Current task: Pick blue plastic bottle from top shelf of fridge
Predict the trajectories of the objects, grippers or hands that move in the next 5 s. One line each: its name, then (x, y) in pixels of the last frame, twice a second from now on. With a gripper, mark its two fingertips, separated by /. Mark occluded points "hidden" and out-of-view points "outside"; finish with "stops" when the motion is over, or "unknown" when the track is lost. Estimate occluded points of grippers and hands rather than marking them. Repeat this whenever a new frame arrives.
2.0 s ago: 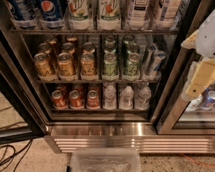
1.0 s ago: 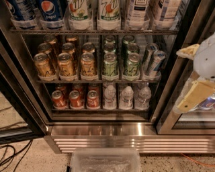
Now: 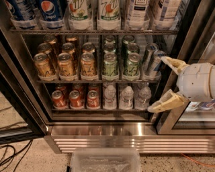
robot gripper with yellow fingers: (148, 110)/(162, 58) (139, 108)/(159, 53) (136, 107)/(158, 52) (130, 107)/(157, 55) (135, 110)/(173, 71) (139, 109)/(185, 79) (132, 101)/(181, 66) (128, 100)/(176, 62) (113, 103)/(162, 65) (92, 109)/(144, 70) (88, 103)/(142, 69)

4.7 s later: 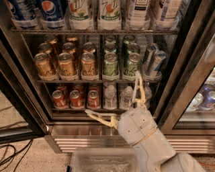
robot gripper with yellow fingers: (86, 111)/(138, 72) (89, 100)/(144, 68) (93, 89)/(150, 64) (96, 78)/(156, 59) (99, 69)/(159, 51) (102, 60)/(163, 43) (112, 46)/(157, 34) (120, 34)/(151, 27) (118, 30)/(156, 21) (120, 22)/(156, 14) (123, 15)/(156, 7)

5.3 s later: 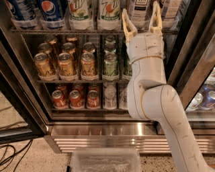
tea bottle with white cap: (138, 10) (138, 10) (138, 10) (138, 9) (138, 9) (138, 6) (138, 4) (139, 4) (139, 5) (140, 5) hidden
robot gripper with yellow fingers: (124, 10)/(156, 2) (124, 6)/(159, 0) (123, 4)/(160, 0) (123, 2)/(158, 0) (123, 0)/(157, 0) (124, 0)/(155, 0) (124, 0)/(154, 0) (125, 0)/(155, 0) (126, 0)/(155, 0) (126, 0)/(155, 0) outside

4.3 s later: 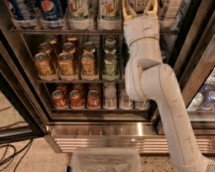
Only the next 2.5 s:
tea bottle with white cap: (140, 5) hidden hidden hidden hidden (92, 74)
robot gripper with yellow fingers: (126, 0)/(155, 0) outside outside outside outside (74, 87)/(107, 69)

